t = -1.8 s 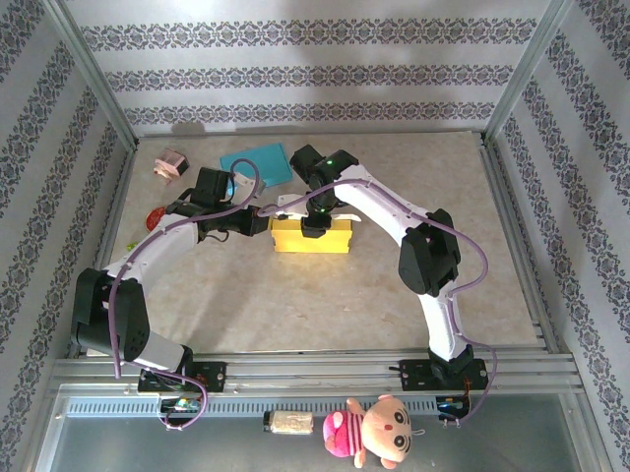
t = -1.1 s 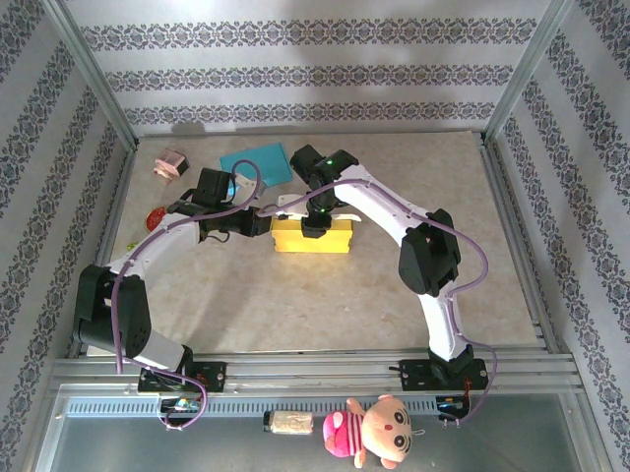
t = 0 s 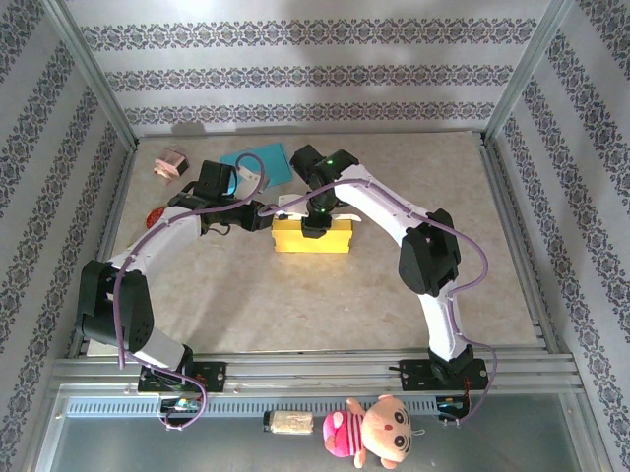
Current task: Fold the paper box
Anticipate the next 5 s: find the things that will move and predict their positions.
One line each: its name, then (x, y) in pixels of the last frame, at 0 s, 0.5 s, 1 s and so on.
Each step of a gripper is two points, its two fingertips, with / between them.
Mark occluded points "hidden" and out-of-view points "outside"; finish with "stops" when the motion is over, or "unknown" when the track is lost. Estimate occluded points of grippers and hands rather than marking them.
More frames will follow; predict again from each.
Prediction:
robot's left gripper: (270, 215)/(275, 217) (273, 216)/(274, 216) (275, 216)/(275, 216) (278, 216)/(278, 216) stops
robot's right gripper: (309, 235)/(309, 225) (309, 234)/(309, 225) (310, 235)/(311, 225) (299, 234)/(302, 215) (297, 222)/(302, 200) (338, 195)/(355, 186) (355, 214)/(367, 211) (348, 221)/(374, 211) (333, 243)/(339, 207) (327, 236)/(326, 211) (324, 233)/(325, 216)

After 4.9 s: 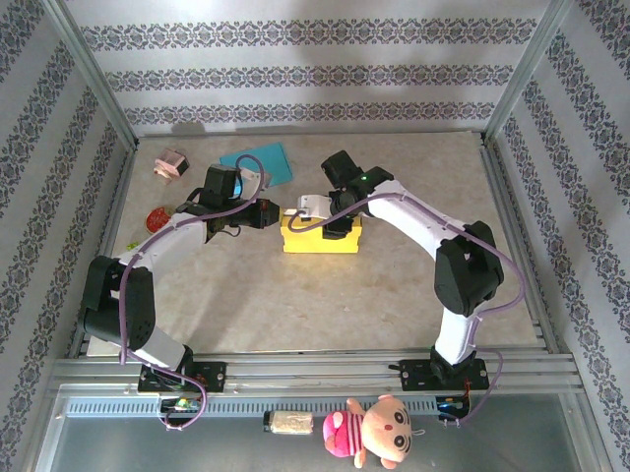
yellow paper box: (321, 231) (321, 231) (321, 232) (323, 232) (324, 233) (324, 233) (325, 233) (326, 233) (327, 232) (330, 257) (330, 277)
robot's left gripper: (282, 214)/(283, 214) (282, 215)/(282, 215) (284, 216)/(284, 216) (284, 217)/(284, 217) (286, 216)/(286, 216) (287, 215)/(287, 215) (287, 216)/(287, 216) (287, 216)/(287, 216) (288, 217)/(288, 217) (285, 223)/(288, 224) (268, 238)/(288, 240)
robot's right gripper: (325, 233)/(325, 216) (324, 231)/(324, 216) (324, 229)/(325, 216) (321, 225)/(324, 206) (324, 199)/(338, 182) (362, 221)/(377, 215) (366, 222)/(373, 219) (366, 217)/(372, 214) (369, 212)/(369, 212) (363, 206)/(364, 206) (360, 218)/(360, 218)

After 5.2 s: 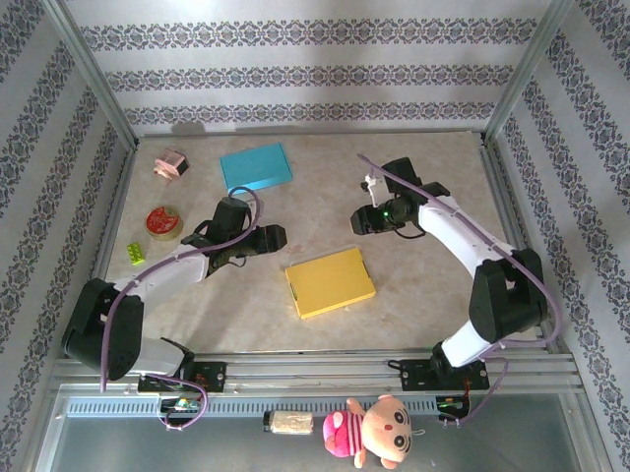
yellow paper box: (330, 282) (330, 282) (326, 280) (321, 278) (323, 281) (328, 286) (328, 286) (321, 244) (323, 260) stops
robot's left gripper: (267, 240)/(285, 237) (262, 255)/(282, 248) (269, 246)/(290, 240) (270, 249)/(290, 242) (269, 251)/(288, 244) (291, 265)/(301, 257) (301, 274)/(303, 273) (300, 229)/(300, 229) (307, 237)/(307, 237) (314, 235)/(315, 235) (319, 237)/(319, 237)
robot's right gripper: (354, 227)/(369, 225) (335, 273)/(356, 271) (347, 279)/(374, 297) (341, 280)/(351, 288) (354, 282)/(359, 285) (358, 282)/(362, 285) (357, 280)/(360, 282) (349, 272)/(360, 274) (360, 235)/(383, 229) (349, 246)/(361, 224) (349, 245)/(355, 224)

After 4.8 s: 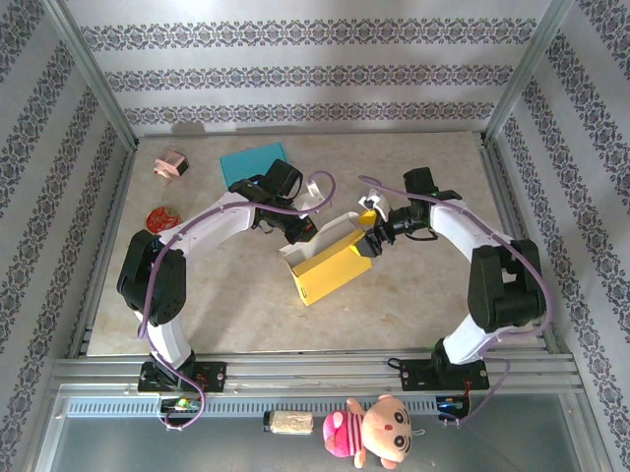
yellow paper box: (327, 261) (327, 265) (324, 262) (318, 254) (313, 247) (311, 242) (309, 241) (308, 242) (305, 240) stops
robot's left gripper: (315, 235)/(315, 235) (323, 240)/(323, 240) (317, 225)/(323, 236) (265, 215)/(284, 230) (255, 228)/(267, 232) (260, 231)/(270, 233) (269, 230)/(269, 231) (269, 232)/(269, 232) (264, 231)/(274, 231) (253, 220)/(267, 217) (262, 223)/(265, 221)
robot's right gripper: (350, 246)/(358, 224) (344, 243)/(348, 228) (340, 251)/(341, 240) (339, 243)/(340, 232) (337, 241)/(338, 232) (336, 240)/(338, 232) (334, 241)/(335, 233) (333, 240)/(335, 233) (329, 239)/(331, 232) stops

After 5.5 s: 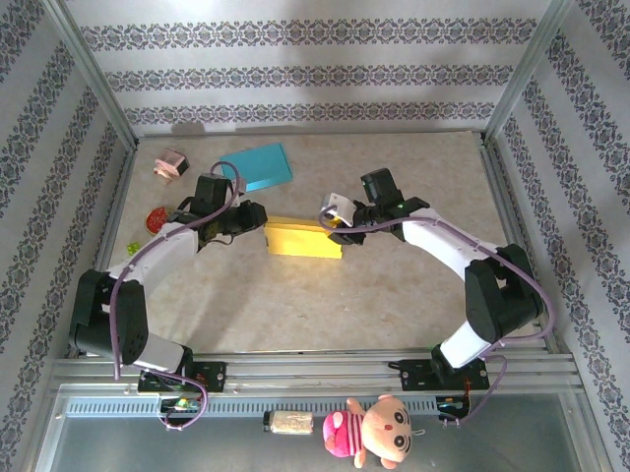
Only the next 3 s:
yellow paper box: (304, 237) (304, 239) (304, 241) (305, 251) (308, 272) stops
robot's left gripper: (261, 220)/(266, 218) (263, 216)/(268, 215) (263, 220)/(268, 219) (262, 226)/(267, 225) (239, 262)/(261, 259) (168, 248)/(205, 243) (182, 226)/(215, 225)
robot's right gripper: (327, 235)/(330, 226) (323, 235)/(334, 215) (343, 213)/(359, 216) (337, 238)/(343, 241) (358, 229)/(384, 232) (408, 218)/(440, 222) (406, 214)/(439, 215)

